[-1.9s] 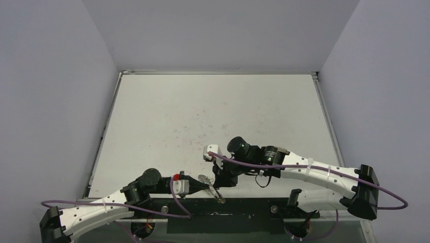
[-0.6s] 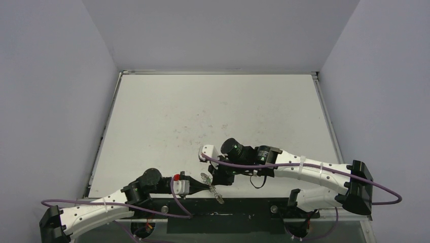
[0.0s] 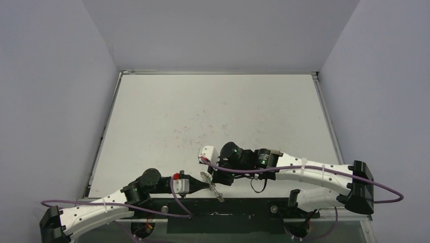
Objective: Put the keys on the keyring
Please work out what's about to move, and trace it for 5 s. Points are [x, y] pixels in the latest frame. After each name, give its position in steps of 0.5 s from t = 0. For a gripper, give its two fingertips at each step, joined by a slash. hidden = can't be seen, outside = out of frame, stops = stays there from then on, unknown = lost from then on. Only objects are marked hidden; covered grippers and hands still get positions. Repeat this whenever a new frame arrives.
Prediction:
robot's left gripper: [210, 186]/[210, 186] [210, 184]/[210, 184] [210, 183]/[210, 183] [210, 182]/[210, 182] [209, 183]/[209, 183] [210, 184]/[210, 184] [210, 187]/[210, 187] [210, 187]/[210, 187] [210, 187]/[210, 187] [208, 181]/[209, 184] [205, 175]/[206, 180]
robot's right gripper: [213, 180]/[213, 180] [213, 177]/[213, 177] [214, 176]/[214, 176] [214, 175]/[214, 175] [217, 180]/[222, 169] [216, 184]/[222, 164] [213, 187]/[213, 176] [210, 185]/[210, 181] [209, 185]/[209, 184] [210, 182]/[210, 182] [209, 177]/[209, 177]

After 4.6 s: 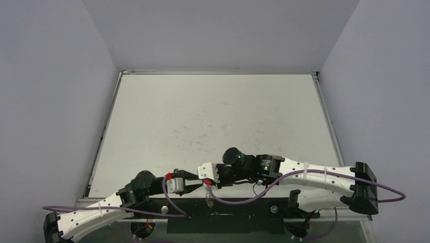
robot's right gripper: [209, 181]/[209, 181] [209, 177]/[209, 177] [208, 179]/[208, 179] [209, 179]/[209, 179] [210, 182]/[211, 166] [213, 185]/[212, 174] [208, 181]/[207, 178] [211, 179]/[210, 175] [210, 180]/[210, 180] [212, 179]/[212, 179] [211, 174]/[211, 174]

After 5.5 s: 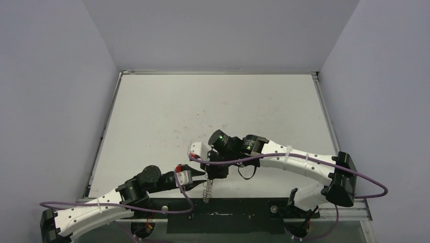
robot's right gripper: [209, 178]/[209, 178] [209, 179]/[209, 179] [209, 179]/[209, 179] [210, 179]/[210, 179] [212, 175]/[214, 161] [212, 178]/[212, 168] [207, 177]/[207, 171] [209, 178]/[209, 168] [210, 174]/[210, 172] stops

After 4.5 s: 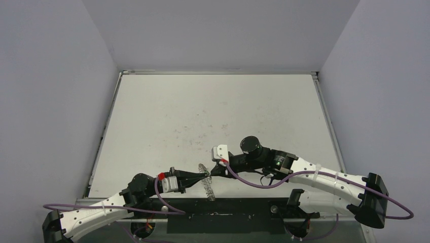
large metal keyring with small rings: [206, 182] [206, 181] [206, 181] [206, 182] [206, 183] [207, 182] [215, 181] [214, 179] [211, 184] stops

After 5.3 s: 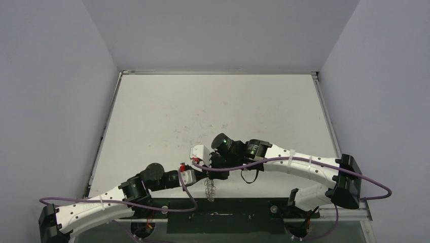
robot's right gripper: [209, 177]/[209, 176] [211, 174]/[212, 165] [209, 174]/[209, 169] [207, 173]/[207, 173] [213, 172]/[213, 172] [216, 173]/[216, 173] stops

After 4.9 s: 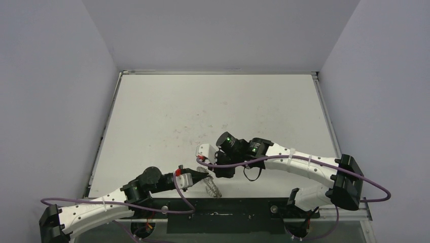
robot's right gripper: [217, 176]/[217, 175] [215, 177]/[215, 165] [209, 175]/[209, 173] [209, 176]/[209, 171] [210, 174]/[210, 172] [211, 175]/[211, 171] [211, 179]/[210, 175] [209, 177]/[209, 177] [210, 175]/[210, 175] [213, 173]/[213, 173] [209, 178]/[209, 178]

